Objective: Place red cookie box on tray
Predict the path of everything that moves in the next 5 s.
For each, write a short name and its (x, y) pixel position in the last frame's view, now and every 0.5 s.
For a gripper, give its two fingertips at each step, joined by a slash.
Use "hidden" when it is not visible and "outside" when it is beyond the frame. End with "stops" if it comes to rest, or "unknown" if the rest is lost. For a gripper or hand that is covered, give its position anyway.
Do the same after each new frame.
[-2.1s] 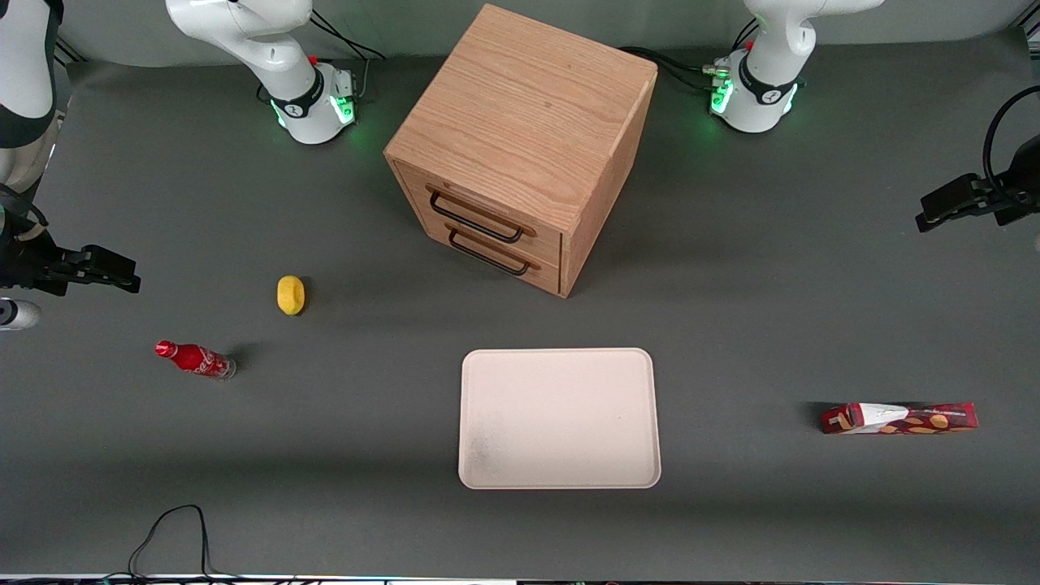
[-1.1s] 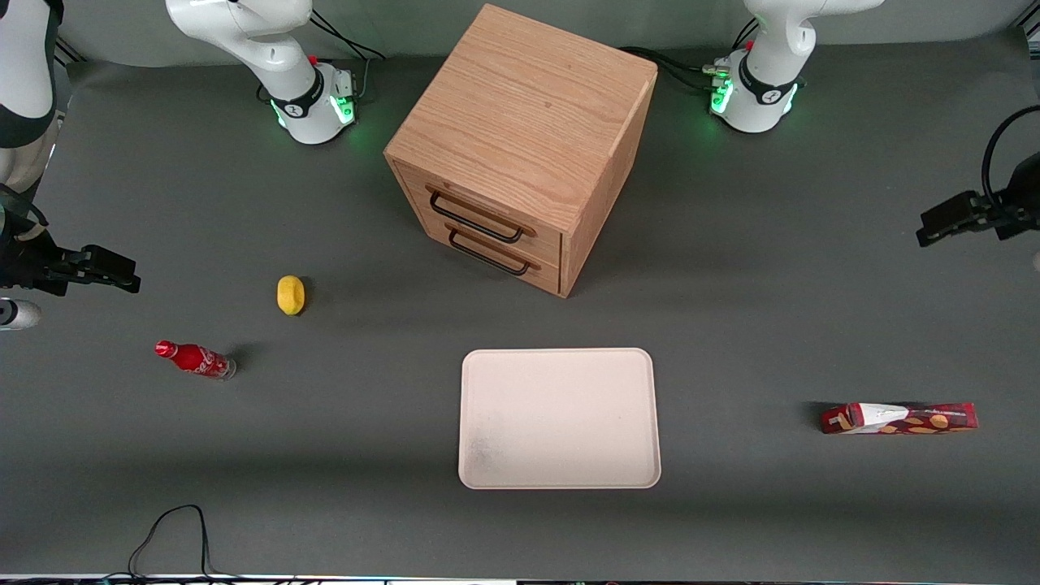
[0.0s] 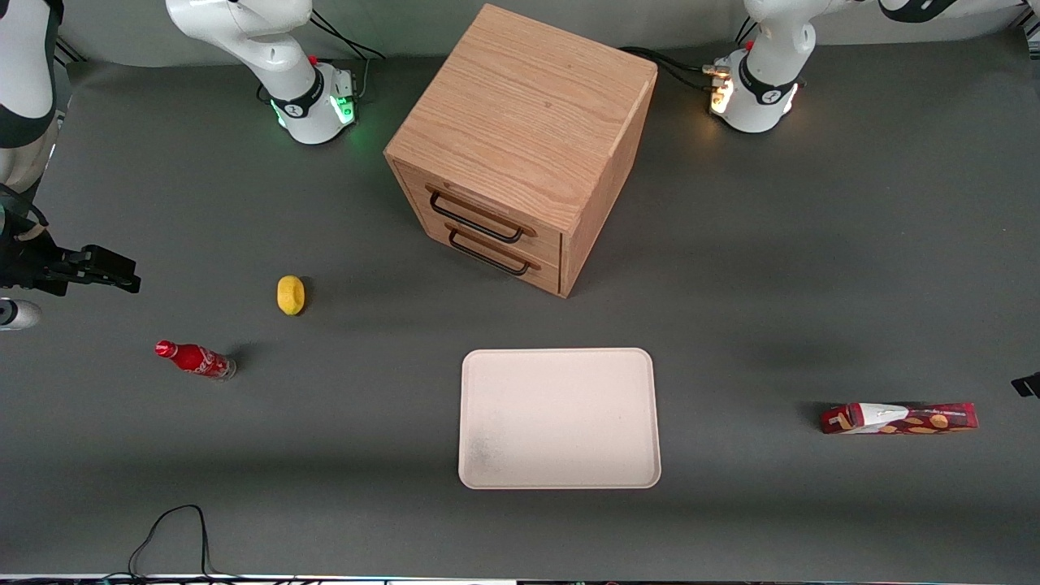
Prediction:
red cookie box: (899, 419) (899, 419) (899, 419) (899, 419) (899, 419) (899, 419) (903, 421) (909, 425) (975, 382) (1035, 337) (1006, 328)
gripper: (1021, 389)/outside (1038, 411)/outside outside/(1018, 356) (981, 434)/(958, 378) (940, 437)/(922, 385) (926, 446)/(907, 396) (913, 435)/(903, 407) (907, 422)/(907, 421) (992, 402)/(991, 400) outside outside

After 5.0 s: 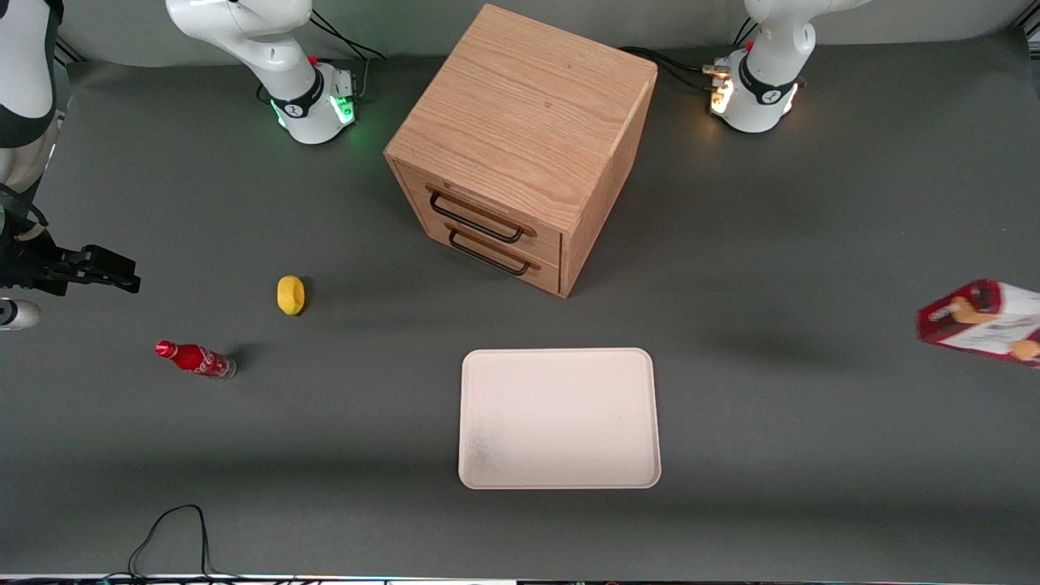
red cookie box: (1020, 328) (871, 328) (749, 301) (678, 296) (645, 328) (642, 392) (634, 409) stops
gripper: outside (866, 320)/(867, 318) (750, 292)/(751, 292) (671, 288)/(673, 288) (652, 318)/(654, 318) (645, 388)/(646, 388) (632, 406)/(633, 406) (634, 407)/(638, 407) (622, 406)/(664, 400) (658, 334)/(721, 321) (736, 244)/(809, 229)

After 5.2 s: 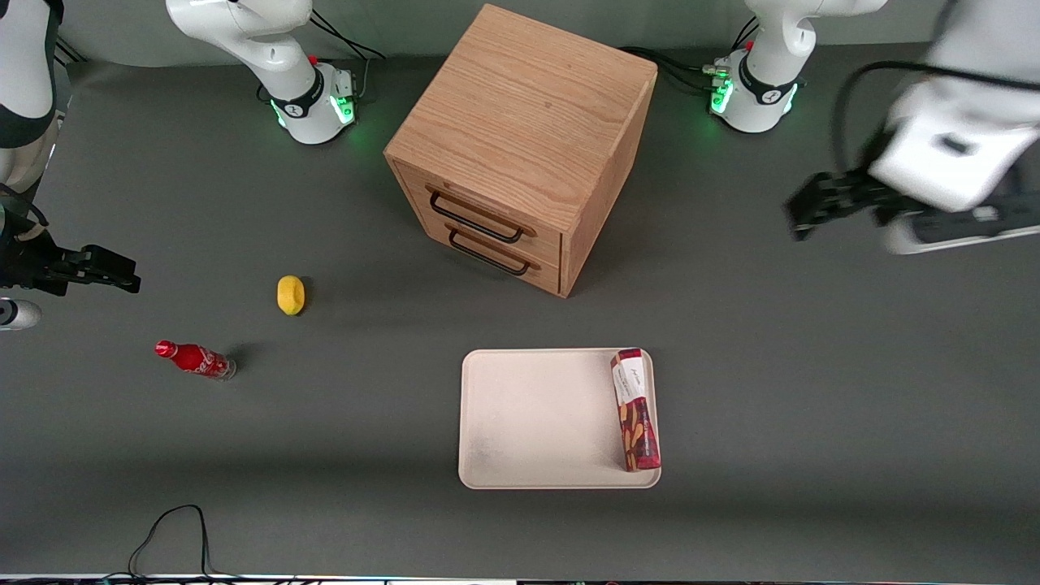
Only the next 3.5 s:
gripper: (798, 235)/(874, 221) (904, 239)/(979, 229) (903, 255)/(973, 245) (898, 246)/(968, 241) (895, 248)/(964, 242) (898, 247)/(968, 241) (895, 238)/(964, 233) (895, 238)/(965, 232)

